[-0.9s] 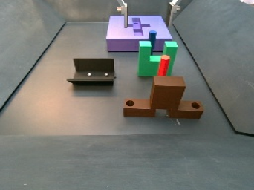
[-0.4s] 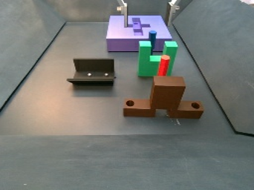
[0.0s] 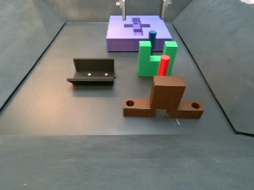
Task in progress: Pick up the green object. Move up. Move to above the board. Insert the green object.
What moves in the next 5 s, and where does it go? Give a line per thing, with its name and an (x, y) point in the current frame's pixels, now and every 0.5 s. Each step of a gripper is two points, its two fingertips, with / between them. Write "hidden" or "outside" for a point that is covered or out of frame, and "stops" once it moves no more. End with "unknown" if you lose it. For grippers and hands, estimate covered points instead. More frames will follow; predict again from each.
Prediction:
green U-shaped block: (157, 59) (157, 59) (157, 59) (155, 58) (154, 59) (155, 59) (154, 58) (155, 49) (162, 16) hidden hidden
gripper: (124, 19)/(159, 18) (124, 36)/(155, 35) (126, 44)/(156, 43) (127, 53)/(155, 52) (134, 54)/(147, 53) (134, 54)/(147, 53) (133, 53)/(146, 53) (134, 40)/(148, 39) outside outside outside

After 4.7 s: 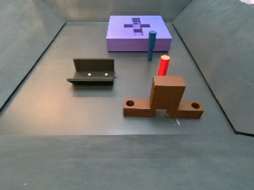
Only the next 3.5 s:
gripper: outside outside outside outside outside (123, 3)/(133, 3) (124, 8)/(133, 8) (124, 14)/(133, 14)

